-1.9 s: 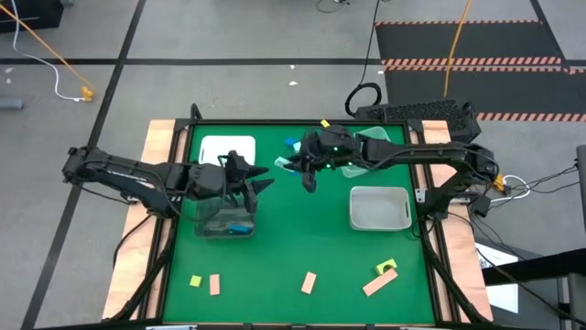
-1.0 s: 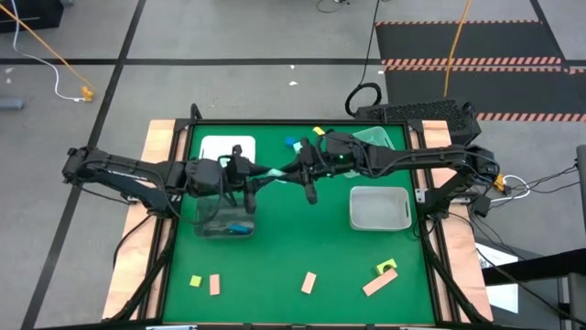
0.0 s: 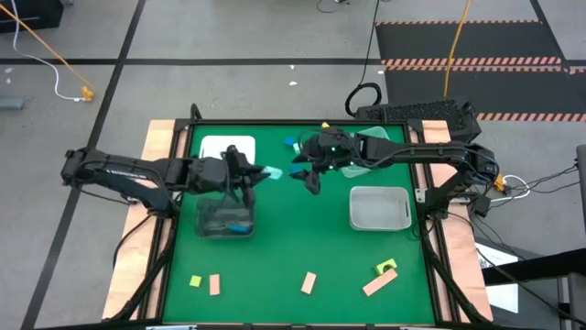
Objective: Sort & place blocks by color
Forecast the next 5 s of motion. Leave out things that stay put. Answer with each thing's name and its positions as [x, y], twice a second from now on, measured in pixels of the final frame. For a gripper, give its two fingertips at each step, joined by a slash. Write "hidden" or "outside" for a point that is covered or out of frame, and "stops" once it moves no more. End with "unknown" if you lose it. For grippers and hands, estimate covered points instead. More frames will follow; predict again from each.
long mint block: [270, 172] hidden hidden hidden hidden [233, 171] [233, 171] [233, 171] [233, 171] [233, 171] hidden
blue cube: [295, 170] [295, 170] [295, 170] hidden hidden hidden hidden [290, 159] [289, 156] [287, 153] [284, 155]
robot's left gripper: [268, 169]/[270, 172] [241, 156]/[244, 158] [226, 146]/[229, 148] [217, 145]/[223, 147] [216, 143]/[222, 146] [216, 143]/[222, 146] [216, 143]/[222, 145] [218, 145]/[224, 147] [260, 149]/[264, 152] [269, 153]/[274, 156] [284, 159]/[290, 164]
robot's right gripper: [290, 175]/[292, 163] [294, 166]/[302, 158] [294, 170]/[302, 164] [290, 173]/[299, 166] [291, 168]/[303, 161] [290, 170]/[301, 162] [293, 171]/[300, 165] [291, 170]/[294, 165] [289, 157]/[291, 151] [288, 158]/[290, 151] [283, 159]/[285, 152]

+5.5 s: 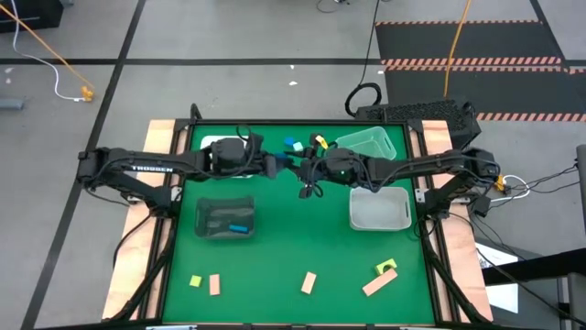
blue cube: [282, 157] [282, 160] [275, 173] hidden hidden hidden hidden hidden hidden hidden hidden
robot's left gripper: [291, 160]/[293, 161] [291, 158]/[293, 159] [278, 172]/[280, 173] [234, 213]/[237, 215] [223, 219]/[227, 222] [224, 217]/[229, 220] [224, 217]/[229, 220] [226, 217]/[228, 218] [222, 220]/[229, 223] stops
robot's right gripper: [283, 162]/[285, 155] [284, 170]/[288, 155] [301, 173]/[307, 159] [303, 157]/[312, 148] [294, 158]/[303, 150] [294, 157]/[304, 149] [295, 151]/[305, 146] [291, 148]/[301, 143] [292, 145]/[303, 141] [290, 148]/[301, 144] [295, 151]/[300, 149]

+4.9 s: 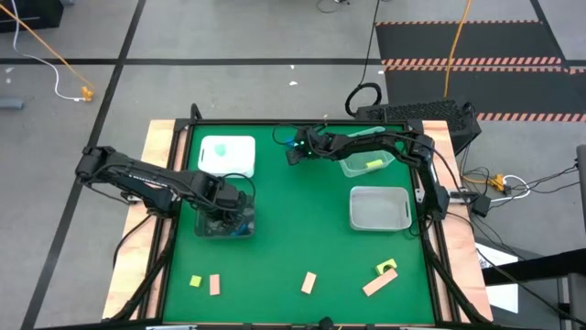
mint cube: [297, 147] [291, 150] [291, 162] [290, 172] [289, 176] [287, 179] [287, 174] [288, 176] [288, 179] [288, 182] [278, 176]
robot's left gripper: [221, 219]/[230, 224] [232, 212]/[241, 218] [263, 186]/[268, 195] [272, 163]/[276, 178] [279, 165]/[282, 179] [279, 166]/[282, 181] [280, 172]/[281, 180] [282, 170]/[283, 185] [291, 175]/[291, 194] [294, 179]/[294, 189] [283, 171]/[284, 181]
robot's right gripper: [295, 151]/[301, 149] [289, 154]/[294, 152] [283, 163]/[285, 161] [292, 181]/[292, 180] [289, 184]/[288, 183] [289, 180]/[288, 180] [290, 174]/[290, 174] [291, 179]/[291, 180] [291, 189]/[290, 189] [290, 190]/[289, 190] [289, 175]/[288, 175]

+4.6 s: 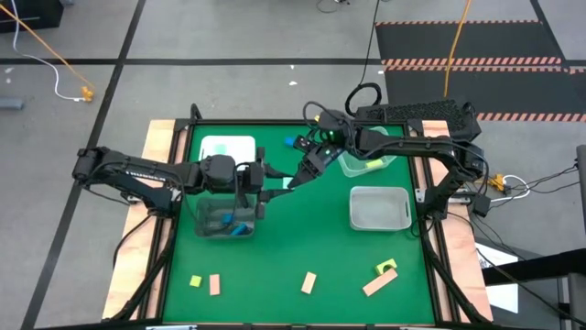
mint cube: [288, 182] [271, 174] [239, 163] hidden hidden hidden hidden hidden hidden hidden [229, 149]
robot's left gripper: [294, 178]/[294, 188] [276, 169]/[277, 178] [239, 160]/[244, 168] [225, 150]/[232, 155] [226, 153]/[235, 160] [227, 151]/[237, 157] [228, 152]/[237, 157] [228, 154]/[237, 159] [240, 151]/[247, 159] [266, 137]/[272, 146] [271, 141]/[277, 148]
robot's right gripper: [290, 188]/[289, 188] [287, 168]/[286, 168] [285, 136]/[291, 128] [287, 144]/[294, 137] [290, 145]/[296, 138] [289, 140]/[294, 133] [285, 147]/[289, 139] [285, 142]/[291, 136] [307, 134]/[315, 126] [340, 147]/[350, 142] [348, 164]/[357, 160]

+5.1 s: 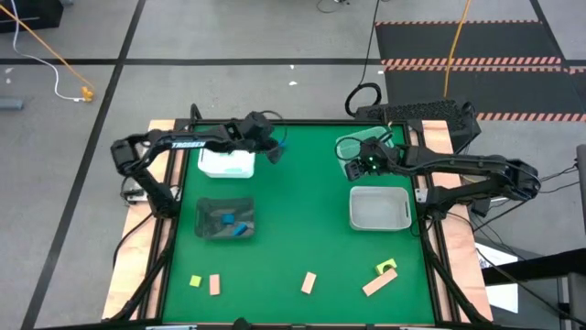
blue cube: [282, 145] hidden hidden hidden hidden [286, 155] hidden hidden [214, 224] hidden hidden
robot's left gripper: [274, 142]/[281, 148] [277, 138]/[285, 141] [278, 140]/[285, 143] [285, 142]/[293, 145] [288, 143]/[291, 144] [289, 148]/[291, 150] [241, 173]/[243, 176] [218, 203]/[220, 206] [216, 209]/[227, 214] [248, 219]/[257, 222] [277, 212]/[281, 216]
robot's right gripper: [349, 165]/[359, 161] [351, 161]/[361, 158] [351, 154]/[360, 151] [350, 153]/[360, 150] [349, 152]/[359, 149] [348, 154]/[357, 151] [330, 164]/[336, 159] [326, 204]/[331, 196] [350, 257]/[350, 245] [383, 277]/[378, 264] [385, 268]/[380, 254]

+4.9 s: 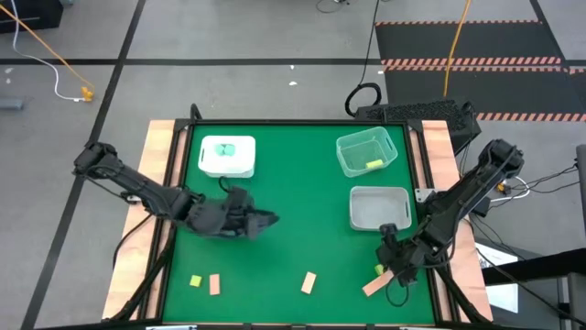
yellow arch block: [385, 267] hidden [382, 270] [369, 240] [358, 192] [359, 138] [362, 131] [363, 137] [364, 143] [364, 149] [364, 149]
robot's left gripper: [275, 214]/[280, 219] [278, 209]/[279, 215] [278, 207]/[279, 214] [279, 202]/[281, 208] [280, 195]/[282, 205] [276, 186]/[279, 200] [269, 200]/[270, 214] [257, 206]/[262, 217] [248, 248]/[252, 255] [207, 284]/[218, 286] [209, 283]/[221, 283]
robot's right gripper: [385, 268]/[380, 255] [384, 265]/[380, 254] [381, 268]/[380, 266] [365, 246]/[364, 243] [355, 194]/[354, 192] [356, 140]/[358, 138] [362, 132]/[364, 131] [360, 141]/[366, 139] [350, 150]/[360, 146] [347, 159]/[355, 155] [347, 160]/[355, 155]

